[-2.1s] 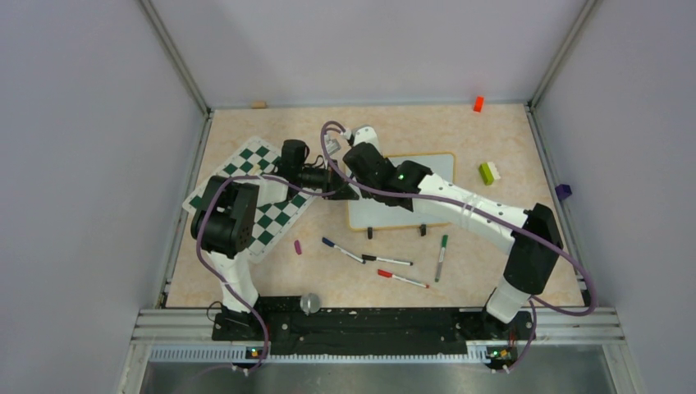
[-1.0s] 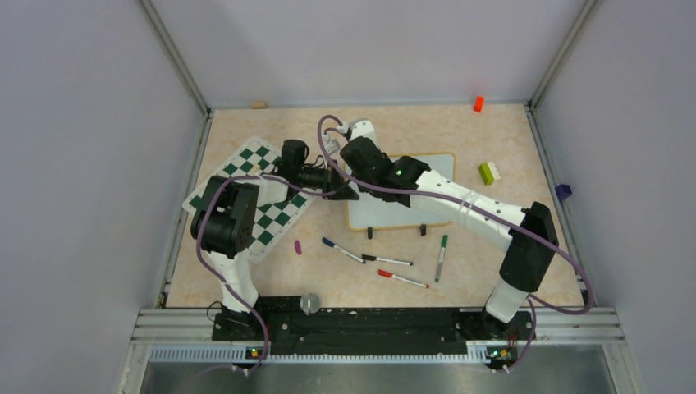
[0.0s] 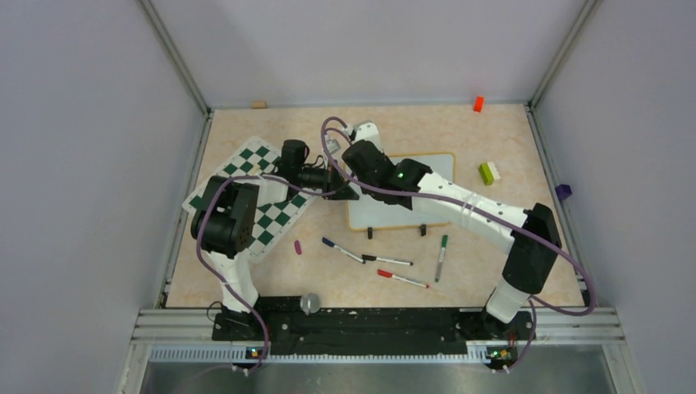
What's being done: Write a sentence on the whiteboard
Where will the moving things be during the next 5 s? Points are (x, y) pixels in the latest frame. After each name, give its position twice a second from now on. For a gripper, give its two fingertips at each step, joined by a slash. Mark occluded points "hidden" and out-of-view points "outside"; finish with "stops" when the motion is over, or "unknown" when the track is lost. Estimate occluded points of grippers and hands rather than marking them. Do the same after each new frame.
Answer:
robot's right gripper: (370, 176)/(372, 176) (373, 182)/(375, 181) (376, 171)/(379, 171) (379, 175)/(381, 174) (387, 164)/(389, 163) (382, 165)/(385, 164) (380, 174)/(382, 173) (377, 176)/(379, 174) stops

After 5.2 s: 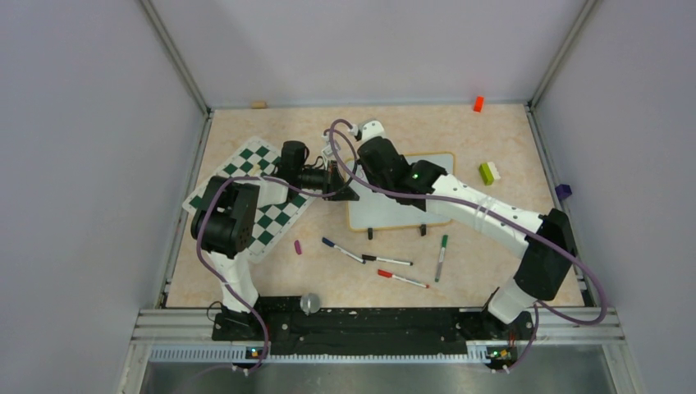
robot's right gripper: (375, 174)/(377, 172) (380, 177)/(382, 176) (382, 172)/(385, 171) (379, 168)/(381, 167) (373, 171)/(376, 169) (377, 166)/(380, 165) (389, 170)/(392, 169) (391, 168)/(394, 167) (390, 170)/(392, 169) (389, 177)/(392, 176) (392, 177)/(395, 176)

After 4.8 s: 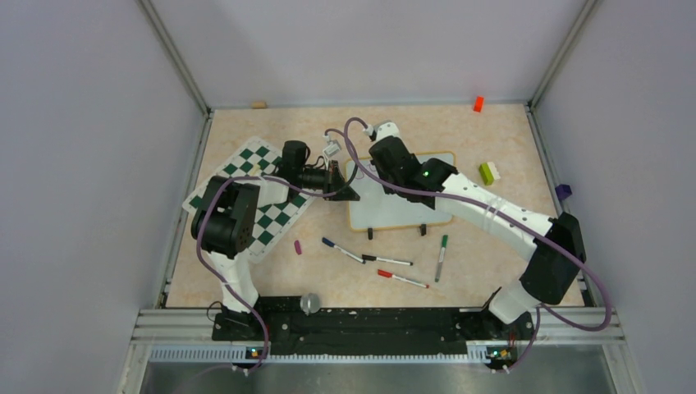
robot's right gripper: (390, 177)/(393, 176) (393, 177)/(396, 176) (397, 170)/(400, 169) (395, 168)/(398, 167) (389, 169)/(392, 168) (393, 168)/(396, 167) (404, 172)/(407, 172) (409, 170)/(412, 169) (408, 171)/(410, 170) (404, 172)/(407, 171) (405, 178)/(407, 178)

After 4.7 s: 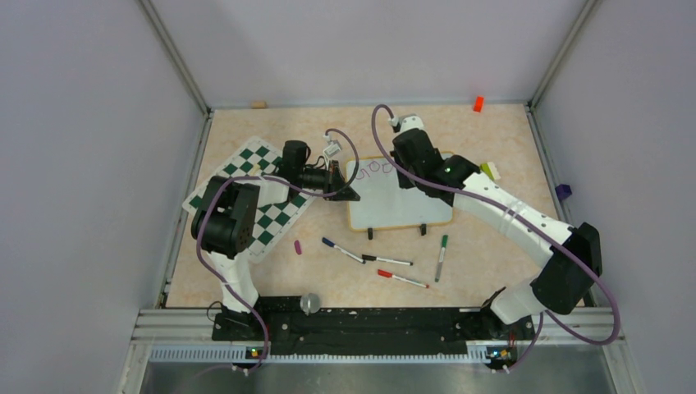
robot's right gripper: (403, 173)/(406, 173) (407, 178)/(409, 177) (407, 168)/(409, 167) (406, 165)/(408, 165) (408, 171)/(410, 171) (410, 176)/(412, 175) (413, 172)/(416, 171) (420, 179)/(423, 178) (427, 185)/(430, 184) (421, 189)/(423, 188) (400, 193)/(402, 193)

